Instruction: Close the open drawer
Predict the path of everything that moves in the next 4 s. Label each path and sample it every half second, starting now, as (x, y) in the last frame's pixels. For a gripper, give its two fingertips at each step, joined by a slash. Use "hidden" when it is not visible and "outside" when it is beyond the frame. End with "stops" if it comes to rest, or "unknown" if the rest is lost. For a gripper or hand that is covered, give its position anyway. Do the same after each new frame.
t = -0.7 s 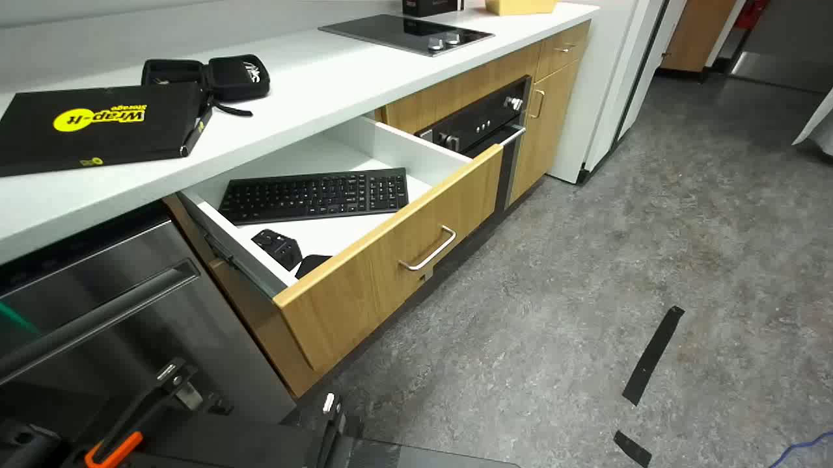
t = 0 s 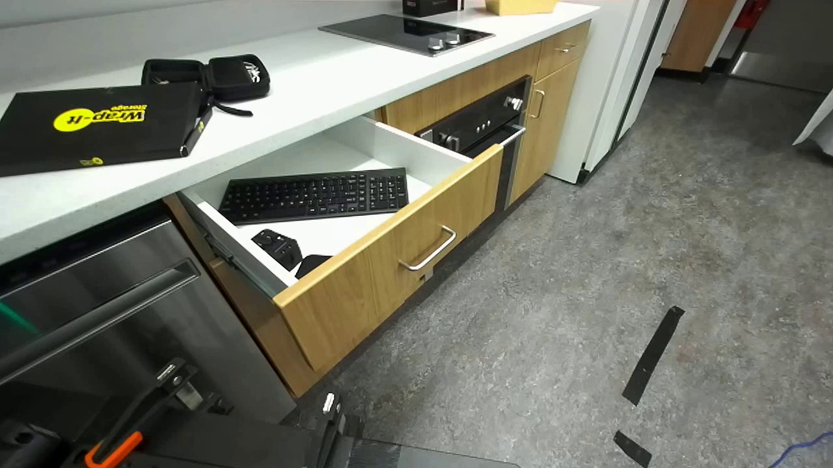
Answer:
wooden drawer with metal handle: (354, 231) (354, 231) (354, 231) (354, 231) (354, 231) (344, 225) (313, 205) (297, 195) (289, 190)
black keyboard: (315, 195) (315, 195) (315, 195) (315, 195) (315, 195) (309, 192) (283, 177) (269, 170) (261, 166)
small black device: (277, 248) (277, 248) (277, 248) (277, 248) (277, 248) (271, 244) (243, 223) (229, 211) (221, 205)
black robot gripper: outside outside outside (418, 165)/(498, 181) (485, 214)/(542, 237) (471, 223)/(512, 250) (419, 202)/(455, 227) (396, 192)/(430, 219) (384, 189)/(416, 217)

